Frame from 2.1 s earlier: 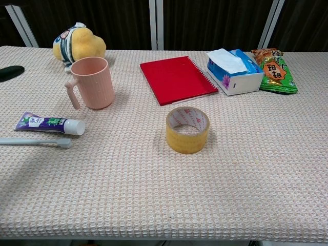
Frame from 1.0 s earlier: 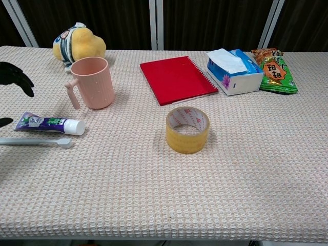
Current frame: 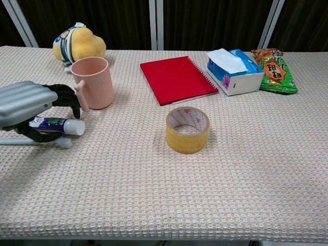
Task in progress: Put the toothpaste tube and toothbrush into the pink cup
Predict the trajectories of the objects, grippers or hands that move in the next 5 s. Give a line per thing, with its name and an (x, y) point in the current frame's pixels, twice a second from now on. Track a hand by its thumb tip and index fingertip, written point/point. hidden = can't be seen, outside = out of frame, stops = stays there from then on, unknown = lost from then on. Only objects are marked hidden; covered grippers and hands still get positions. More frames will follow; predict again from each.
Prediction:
purple toothpaste tube: (50, 125) (48, 126) (30, 102) (9, 66) (26, 29) (72, 14) (82, 31) (85, 49) (87, 61) (86, 68) (82, 68)
five-fingered robot hand: (60, 134)/(77, 117) (59, 135)/(71, 120) (37, 104)/(39, 88) (17, 77)/(12, 59) outside outside (78, 16)/(71, 10) (82, 40)/(74, 30) (85, 55)/(78, 41) (83, 63)/(77, 47) (83, 64)/(87, 47)

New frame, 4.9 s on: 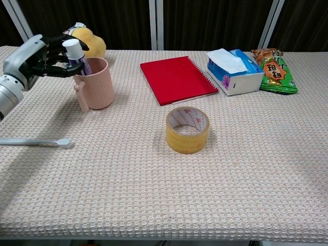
light blue toothbrush: (33, 142) (33, 142) (33, 142) (33, 142) (33, 142) (33, 142) (32, 143) (29, 132) (14, 73) (28, 16) (64, 7)
five-fingered robot hand: (83, 65)/(88, 49) (81, 60)/(84, 36) (40, 22)/(34, 15) outside (19, 146)/(32, 130) (21, 146)/(27, 135) (22, 147)/(25, 138) (21, 137)/(22, 128) (10, 73)/(12, 62) (3, 18)/(6, 5) outside

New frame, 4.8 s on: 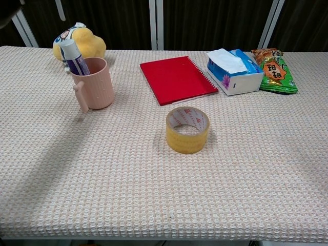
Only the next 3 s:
light blue toothbrush: (58, 4) (71, 11) (82, 19) (88, 32) (95, 48) (99, 59) (95, 58)
five-fingered robot hand: outside outside (84, 21)/(80, 17) (88, 33)/(84, 27) (84, 33)/(83, 20) (49, 7)/(55, 2) outside

